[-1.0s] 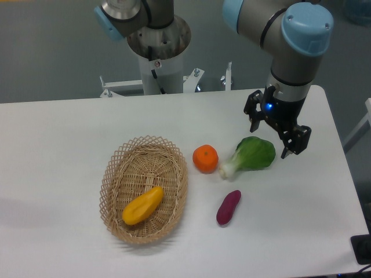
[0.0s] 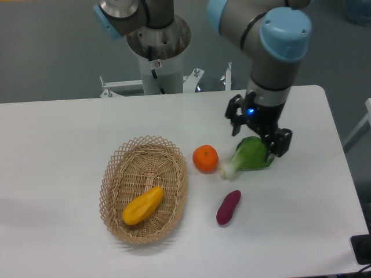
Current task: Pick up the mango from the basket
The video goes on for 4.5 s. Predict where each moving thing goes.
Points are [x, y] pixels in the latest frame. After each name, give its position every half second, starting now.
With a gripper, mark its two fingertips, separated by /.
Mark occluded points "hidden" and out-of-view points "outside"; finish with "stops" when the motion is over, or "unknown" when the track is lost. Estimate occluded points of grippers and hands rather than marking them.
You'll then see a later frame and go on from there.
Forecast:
yellow mango: [143, 206] [143, 206] [143, 206] [143, 206] [143, 206] [143, 206] [155, 203] [175, 198] [196, 193] [237, 178]
gripper: [267, 157]/[238, 134] [225, 177]/[193, 159] [191, 191]/[162, 173] [167, 201]/[142, 182] [160, 202]/[135, 185] [159, 206]/[134, 190] [152, 205]/[142, 198] [153, 205]/[144, 199] [198, 192]/[187, 185] [272, 165]/[259, 156]

